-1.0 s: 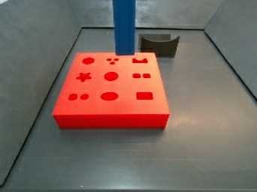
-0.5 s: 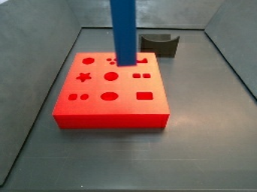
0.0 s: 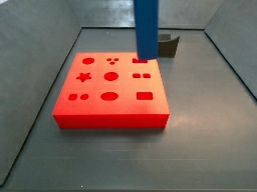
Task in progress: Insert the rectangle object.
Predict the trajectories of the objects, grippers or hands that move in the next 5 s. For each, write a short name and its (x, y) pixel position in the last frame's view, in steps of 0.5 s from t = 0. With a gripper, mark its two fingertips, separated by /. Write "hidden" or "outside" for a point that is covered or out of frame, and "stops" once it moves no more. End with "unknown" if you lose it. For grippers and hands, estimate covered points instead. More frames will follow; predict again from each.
blue rectangular block: (146, 18) (157, 24) (166, 44) (153, 52) (151, 59) (151, 61) (151, 61) (152, 61) (147, 63) (146, 71) (145, 79)
gripper: outside outside (178, 20)/(153, 22) (164, 29)/(140, 31) (162, 38)/(139, 39) (162, 41)/(139, 42) (162, 41)/(139, 42) (163, 40)/(140, 41) (158, 42)/(135, 42) (156, 61)/(135, 60) (154, 70)/(134, 70)

